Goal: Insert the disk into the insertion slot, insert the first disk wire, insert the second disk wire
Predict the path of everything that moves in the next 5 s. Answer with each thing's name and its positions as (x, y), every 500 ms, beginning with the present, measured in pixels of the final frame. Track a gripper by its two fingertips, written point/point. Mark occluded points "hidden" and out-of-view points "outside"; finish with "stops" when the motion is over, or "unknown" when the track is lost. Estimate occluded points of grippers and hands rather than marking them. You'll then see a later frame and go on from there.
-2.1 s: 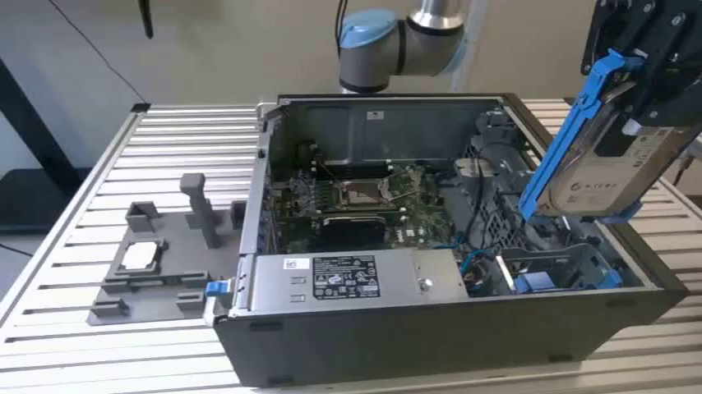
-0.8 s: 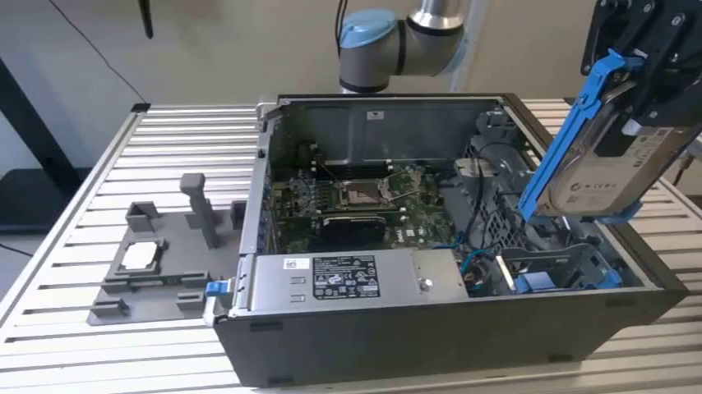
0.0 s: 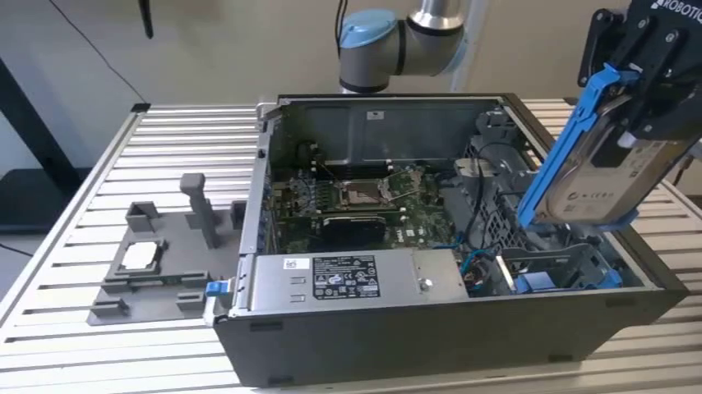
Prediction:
hard disk in blue caddy: (611, 158) (607, 164) (603, 170) (599, 176) (595, 182) (593, 187) (590, 192) (587, 197) (585, 202) (584, 206) (582, 209)
gripper: (590, 145)/(606, 160) (587, 151)/(602, 167) (584, 158)/(599, 173) (580, 165)/(594, 181) (577, 170)/(592, 185) (576, 173)/(591, 189) (575, 178)/(589, 194) (572, 183)/(587, 199) (570, 187)/(585, 203) (568, 191)/(582, 207) (567, 194)/(582, 210)

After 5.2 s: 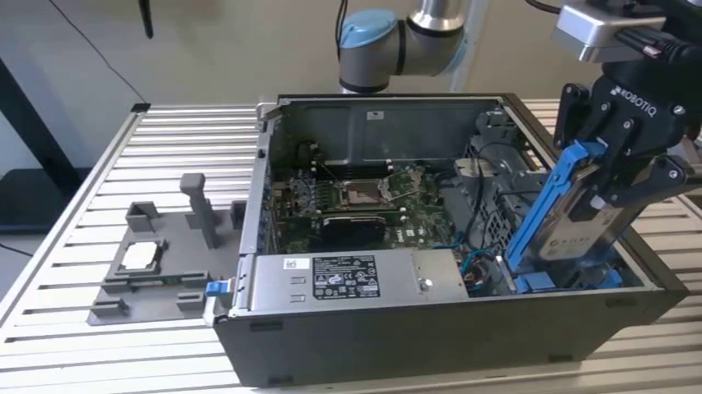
hard disk in blue caddy: (581, 210) (579, 216) (577, 221) (574, 227) (570, 236) (567, 245) (567, 245) (567, 245) (566, 243) (564, 242) (560, 247)
gripper: (567, 196)/(581, 212) (565, 200)/(579, 216) (562, 205)/(575, 222) (559, 210)/(572, 226) (559, 210)/(572, 226) (557, 207)/(575, 229) (560, 201)/(579, 223) (560, 199)/(580, 222) (555, 192)/(577, 219) (557, 196)/(570, 214) (556, 196)/(569, 214)

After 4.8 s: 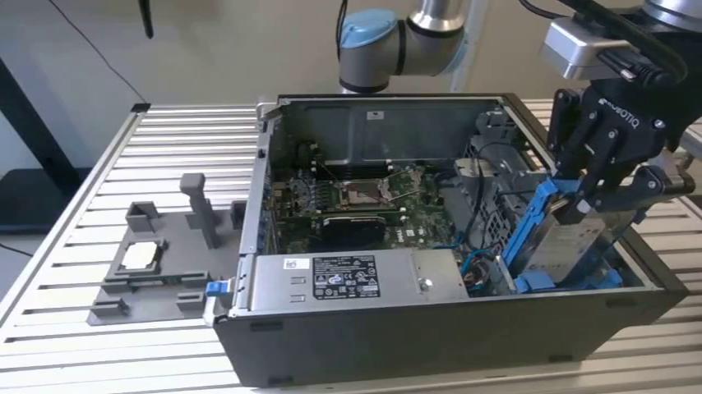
hard disk in blue caddy: (564, 241) (555, 258) (546, 274) (539, 288) stops
gripper: (556, 196)/(570, 214) (554, 192)/(572, 216) (556, 186)/(574, 210) (559, 182)/(577, 205) (550, 178)/(567, 200) (546, 178)/(562, 199) (546, 181)/(563, 201) (550, 187)/(558, 197) (553, 190)/(558, 196) (560, 199)/(565, 205) (563, 206)/(569, 213)

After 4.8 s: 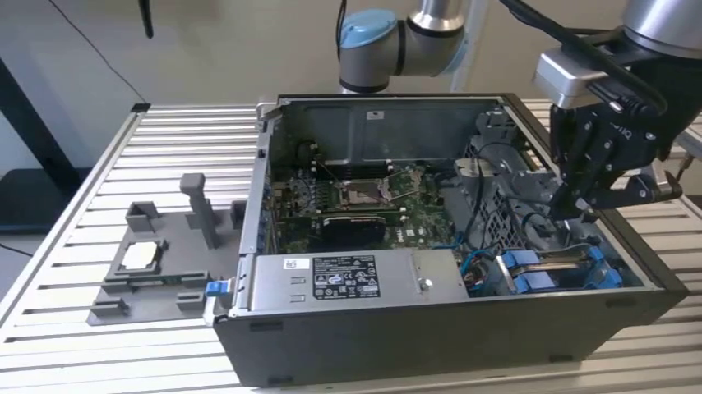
gripper: (563, 204)/(568, 210) (564, 210)/(569, 216) (564, 215)/(569, 221) (570, 218)/(575, 224) (571, 220)/(576, 227) (572, 221)/(576, 228) (571, 222)/(576, 229) (575, 224)/(580, 230) (575, 227)/(579, 233) (574, 231)/(578, 237) (574, 235)/(578, 241)

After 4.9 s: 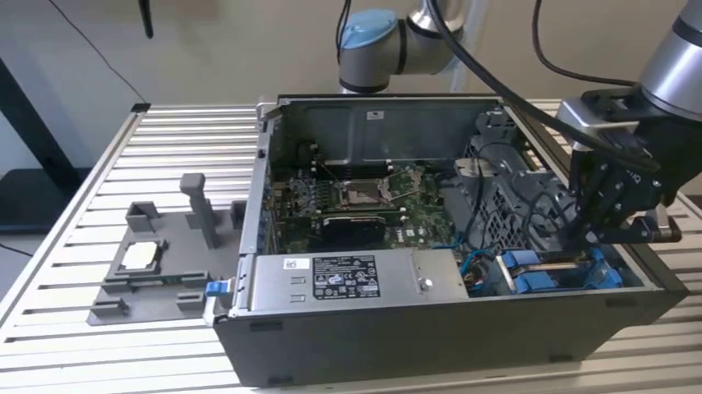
gripper: (574, 234)/(578, 241) (573, 236)/(577, 243) (572, 237)/(577, 244) (573, 237)/(577, 244) (572, 238)/(576, 245) (571, 240)/(575, 246) (569, 237)/(577, 249) (571, 235)/(579, 247) (577, 227)/(585, 239) (580, 219)/(588, 232) (578, 212)/(586, 224)

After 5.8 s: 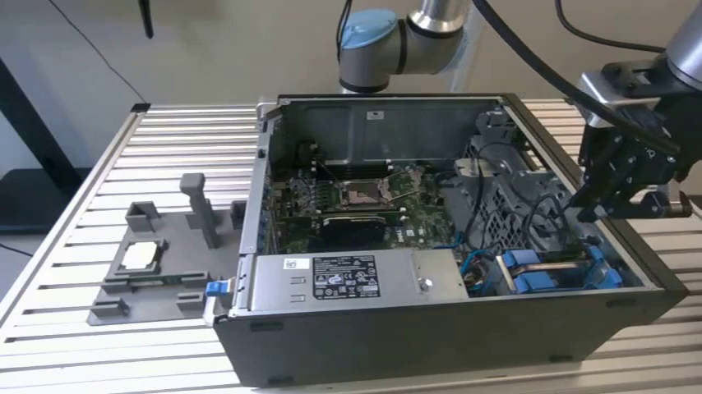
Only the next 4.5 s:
gripper: (580, 201)/(587, 214) (587, 201)/(594, 213) (587, 200)/(594, 212) (587, 200)/(593, 212) (588, 203)/(591, 209) (589, 203)/(591, 208) (588, 199)/(590, 204) (582, 196)/(584, 201) (581, 192)/(584, 196) (577, 191)/(579, 195)

